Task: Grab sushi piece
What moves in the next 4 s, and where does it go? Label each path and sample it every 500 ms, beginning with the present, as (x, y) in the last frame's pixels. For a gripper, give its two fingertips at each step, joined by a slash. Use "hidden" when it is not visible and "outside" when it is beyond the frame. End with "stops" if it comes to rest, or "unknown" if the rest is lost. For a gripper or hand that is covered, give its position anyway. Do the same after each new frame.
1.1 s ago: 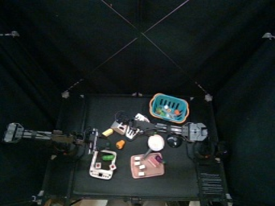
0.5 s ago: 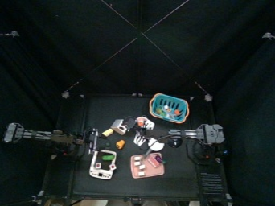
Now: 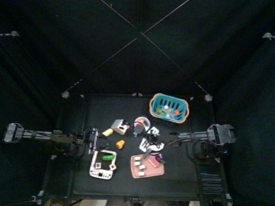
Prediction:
robot's left gripper: (111, 139)/(109, 149) (110, 141)/(108, 151) (108, 145)/(105, 155) (111, 145)/(108, 155) (115, 147)/(111, 157) stops
robot's right gripper: (140, 143)/(145, 136) (143, 151)/(146, 144) (141, 155)/(142, 147) (140, 156)/(141, 148) (139, 159)/(140, 151) (138, 162)/(139, 154) stops

